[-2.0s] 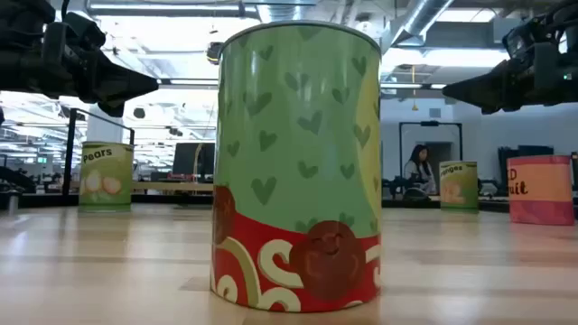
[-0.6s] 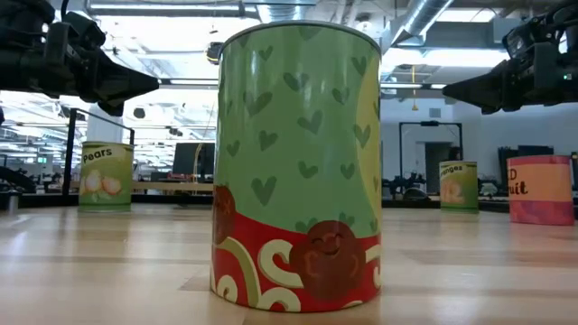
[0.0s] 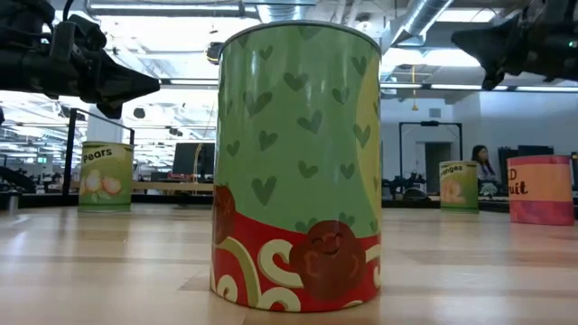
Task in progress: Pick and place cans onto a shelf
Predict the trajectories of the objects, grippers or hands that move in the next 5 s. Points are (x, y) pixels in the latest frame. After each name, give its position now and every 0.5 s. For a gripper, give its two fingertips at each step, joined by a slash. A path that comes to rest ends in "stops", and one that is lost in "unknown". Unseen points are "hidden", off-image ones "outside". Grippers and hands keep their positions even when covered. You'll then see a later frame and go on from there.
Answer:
green oranges can: (459, 187) (459, 187) (459, 187) (459, 187) (427, 157) (393, 125) hidden hidden hidden hidden hidden
robot's right gripper: (451, 35)/(450, 37) (425, 89)/(425, 89) (429, 134)/(436, 134) (439, 161)/(451, 161) (441, 171)/(446, 171) (412, 133)/(412, 133) (326, 22)/(326, 23) (263, 40)/(263, 40) (253, 107)/(254, 108) (258, 112)/(259, 113) (249, 131)/(250, 131)

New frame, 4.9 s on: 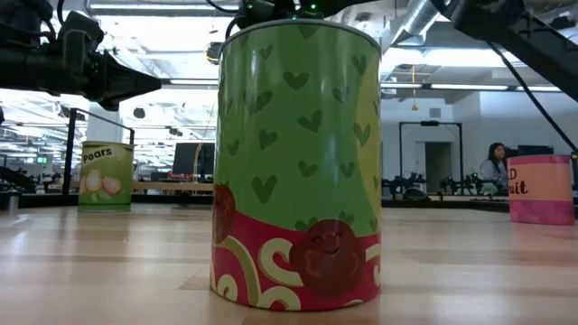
robot's right gripper: (251, 129)/(252, 129) (249, 128)/(249, 128) (248, 127)/(250, 127) (256, 89)/(257, 89) (259, 112)/(259, 112) (260, 141)/(260, 141) (249, 123)/(249, 123) (281, 87)/(281, 87) (315, 133)/(315, 136) (307, 187)/(305, 183) (247, 149)/(247, 149)

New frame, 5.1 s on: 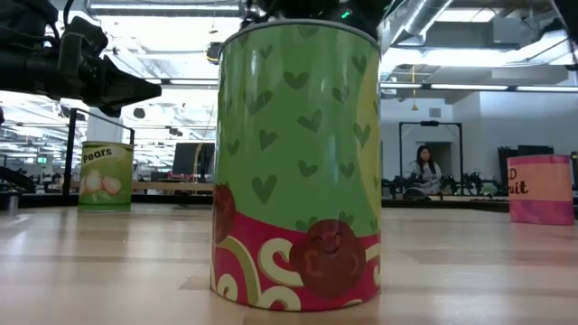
short blue and pink can: hidden (202, 185) (199, 190) (201, 193) (201, 193) (201, 193) (201, 193) (201, 193) (201, 187) (206, 155) (209, 158)
robot's left gripper: (160, 93)/(160, 92) (161, 96)/(161, 95) (161, 97)/(161, 96) (161, 97)/(160, 95) (165, 78)/(165, 78) (188, 110)/(188, 109) (207, 145)/(204, 143) (202, 174)/(198, 175) (197, 176)/(197, 176) (211, 135)/(211, 135) (214, 147)/(214, 147)
robot's right gripper: (232, 146)/(232, 146) (193, 166)/(194, 165) (188, 163)/(191, 161) (226, 117)/(226, 117) (269, 89)/(270, 89) (324, 104)/(324, 104) (331, 98)/(331, 98) stops

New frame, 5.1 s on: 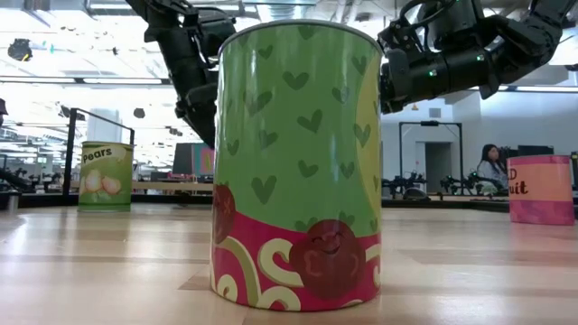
robot's left gripper: (215, 147)/(215, 147) (216, 150)/(216, 150) (215, 151)/(215, 151) (215, 152)/(215, 151) (216, 151)/(217, 151) (213, 149)/(214, 150) (223, 88)/(223, 88) (217, 72)/(217, 72) (219, 62)/(219, 62) (211, 62)/(211, 62) (226, 91)/(224, 88)
robot's right gripper: (331, 101)/(331, 101) (331, 100)/(331, 101) (331, 100)/(331, 100) (331, 100)/(331, 100) (331, 100)/(331, 100) (331, 100)/(331, 100) (330, 91)/(330, 91) (333, 98)/(332, 99) (475, 113)/(476, 118) (445, 125)/(445, 126) (374, 123)/(373, 123)

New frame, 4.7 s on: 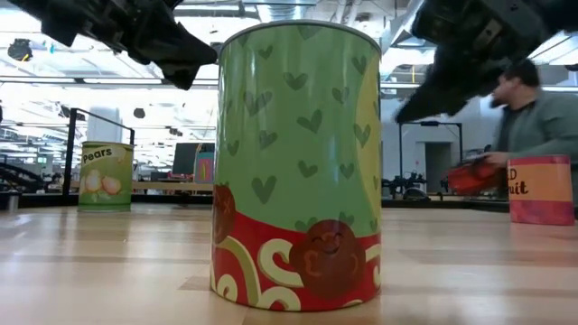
green and red spaghetti can with hearts: (297, 166) (297, 166) (297, 166) (296, 166) (288, 165) (262, 146) (222, 115) (182, 83) (173, 106) (170, 143) (170, 157)
robot's left gripper: (216, 58)/(216, 57) (240, 90)/(235, 81) (267, 63)/(259, 35) (283, 95)/(279, 67) (279, 109)/(272, 82) (277, 126)/(271, 114) (222, 74)/(222, 74) (190, 54)/(190, 54) (161, 94)/(161, 94) (165, 129)/(165, 129) (166, 140)/(166, 140)
robot's right gripper: (396, 119)/(395, 120) (373, 120)/(373, 121) (375, 118)/(375, 118) (376, 118)/(375, 119) (375, 117)/(375, 117) (376, 116)/(375, 116) (376, 116)/(376, 117) (381, 115)/(381, 116) stops

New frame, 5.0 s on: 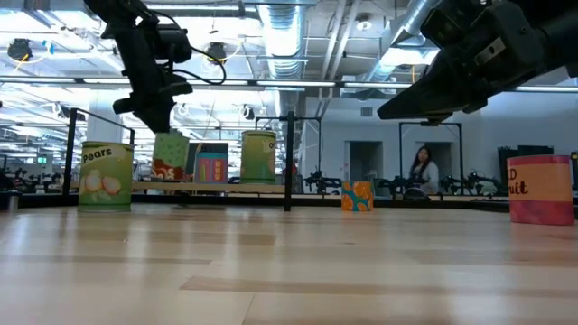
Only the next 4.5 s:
green pears can: (106, 176) (106, 176) (106, 176) (106, 176) (106, 176) (106, 176) (106, 176) (107, 173) (110, 169) (112, 164)
robot's left gripper: (166, 140)/(166, 140) (168, 139)/(168, 139) (165, 140)/(166, 140) (163, 140)/(166, 140) (167, 107)/(167, 106) (136, 76)/(136, 76) (128, 90)/(128, 90) (111, 120)/(107, 124) (113, 149)/(106, 156) (108, 150)/(107, 151)
robot's right gripper: (381, 111)/(381, 112) (381, 111)/(380, 112) (381, 111)/(380, 112) (381, 111)/(381, 112) (381, 111)/(381, 112) (372, 107)/(372, 107) (342, 123)/(342, 124) stops

